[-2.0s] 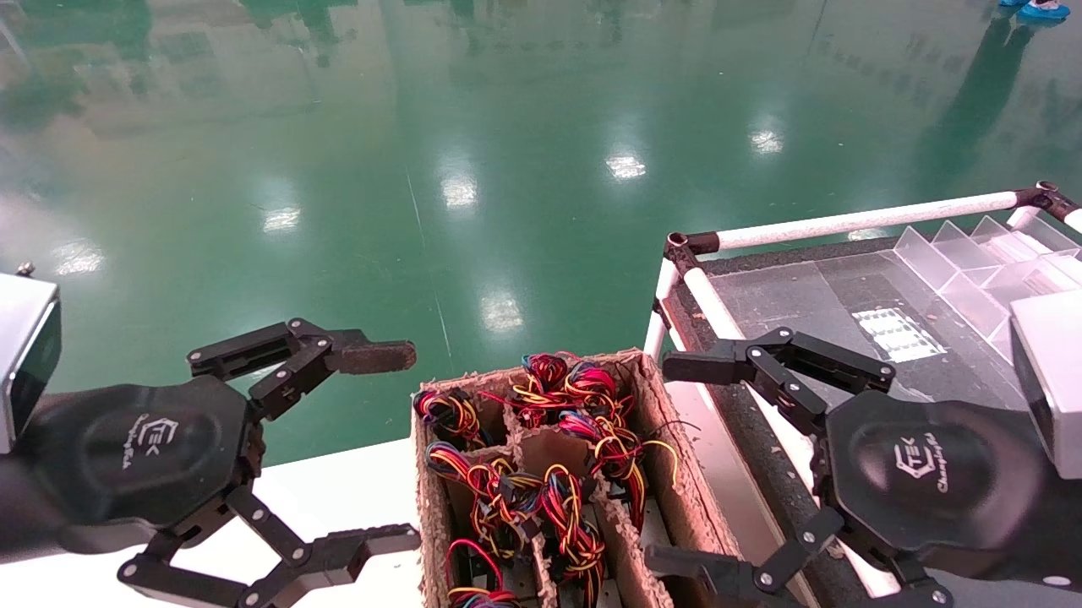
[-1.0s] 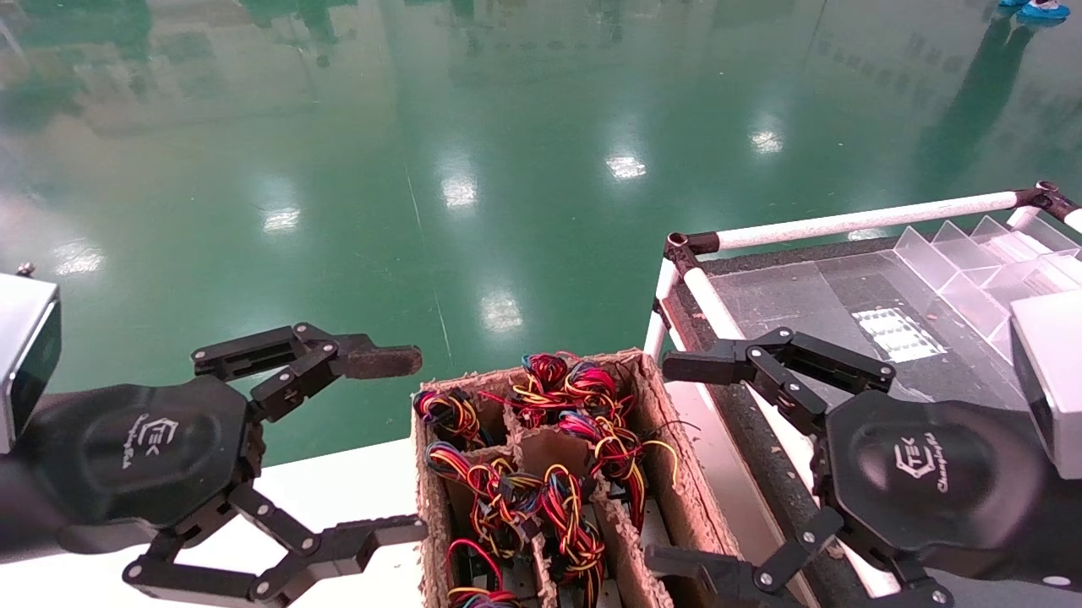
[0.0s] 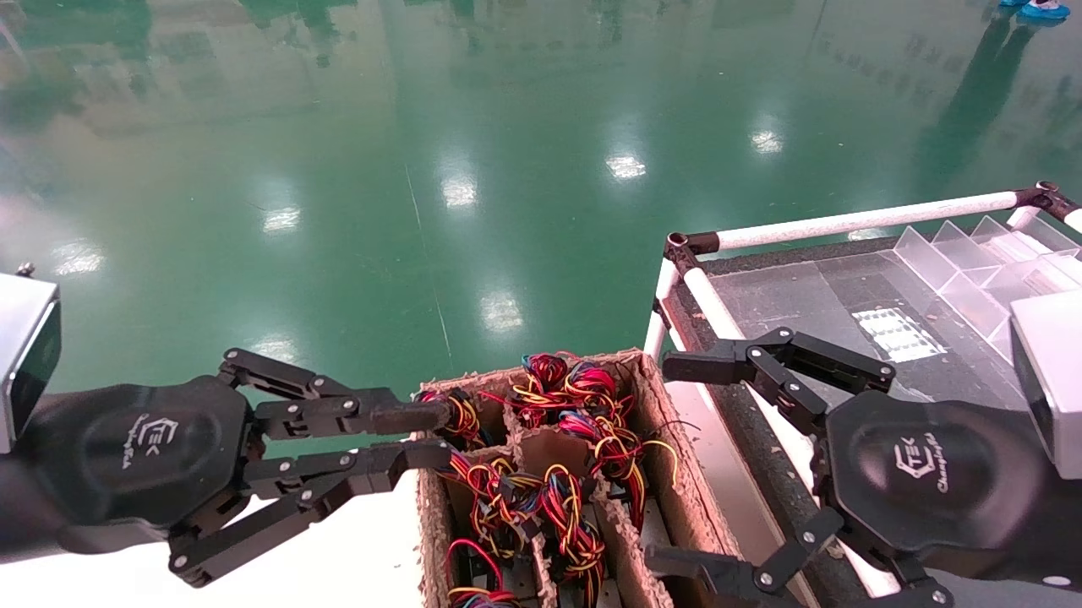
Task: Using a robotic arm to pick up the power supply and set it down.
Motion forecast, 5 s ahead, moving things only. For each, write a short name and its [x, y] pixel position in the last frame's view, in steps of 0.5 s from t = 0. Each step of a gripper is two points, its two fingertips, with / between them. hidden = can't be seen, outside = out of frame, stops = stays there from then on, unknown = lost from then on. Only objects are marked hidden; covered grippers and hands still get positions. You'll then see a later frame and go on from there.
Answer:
grey power supply with coloured cables: [632, 505] [632, 505] [632, 505] [632, 505] [632, 505] [632, 505] [632, 505] [632, 505] [632, 505] [639, 477] [648, 441]
robot's left gripper: [446, 462]/[446, 409] [448, 441]/[448, 428] [448, 447]/[448, 423] [441, 480]/[441, 395] [422, 523]/[425, 366] [410, 540]/[415, 355] stops
robot's right gripper: [652, 554]/[662, 401] [652, 554]/[662, 401] [654, 541]/[665, 395] [642, 469]/[664, 371] [601, 434]/[626, 368] [592, 458]/[611, 390] [581, 477]/[601, 408] [577, 467]/[596, 409] [577, 455]/[588, 422] [578, 427]/[582, 416] [605, 328]/[608, 322]

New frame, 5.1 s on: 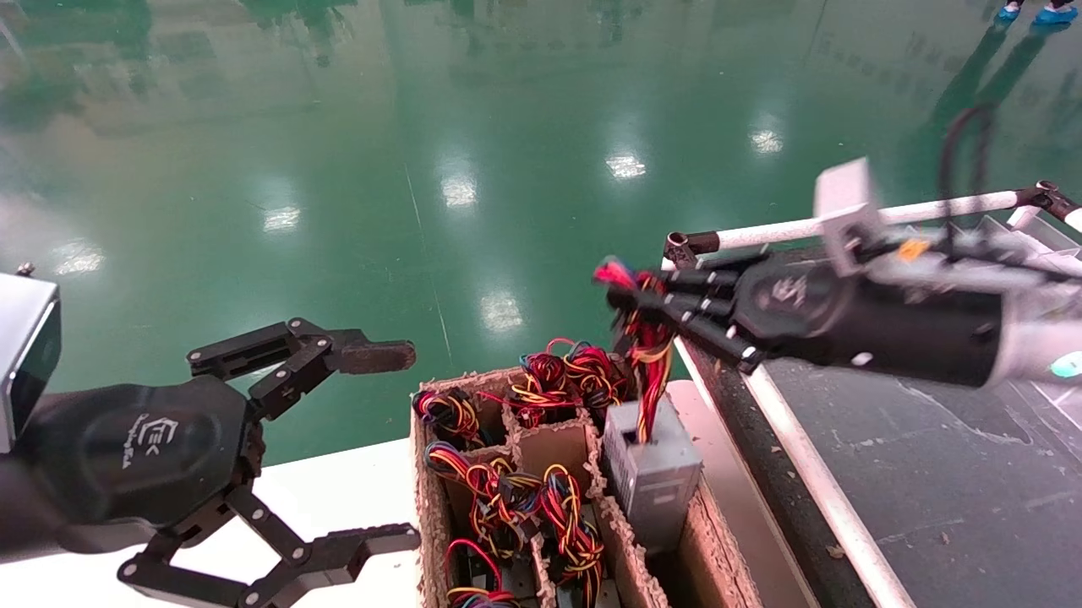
grey power supply with coloured cables: [649, 434] [716, 318] [783, 203] [819, 269] [815, 281] [793, 268] [768, 252] [748, 239] [753, 233] [756, 226] [748, 224]
robot's right gripper: [616, 302]/[618, 294] [699, 155]/[703, 147] [796, 83]/[801, 75] [830, 145]/[835, 138] [822, 157]/[827, 151] [781, 143]/[786, 138] [734, 130]/[739, 124] [725, 108]/[731, 102] [740, 105]/[745, 100] [739, 99]/[744, 94] [713, 105]/[718, 99]

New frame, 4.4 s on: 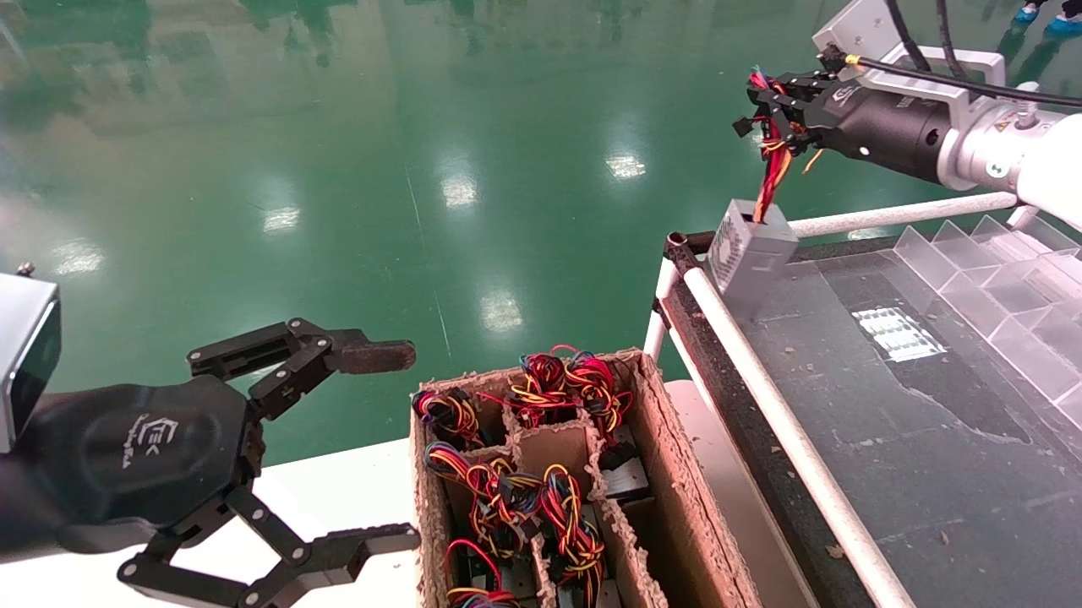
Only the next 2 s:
grey power supply with coloured cables: [757, 226] [750, 225] [742, 223] [724, 231] [715, 236]
robot's right gripper: [744, 100]/[750, 94] [716, 103]/[721, 98] [715, 107]/[721, 100] [719, 108]/[737, 89] [705, 118]/[743, 80]

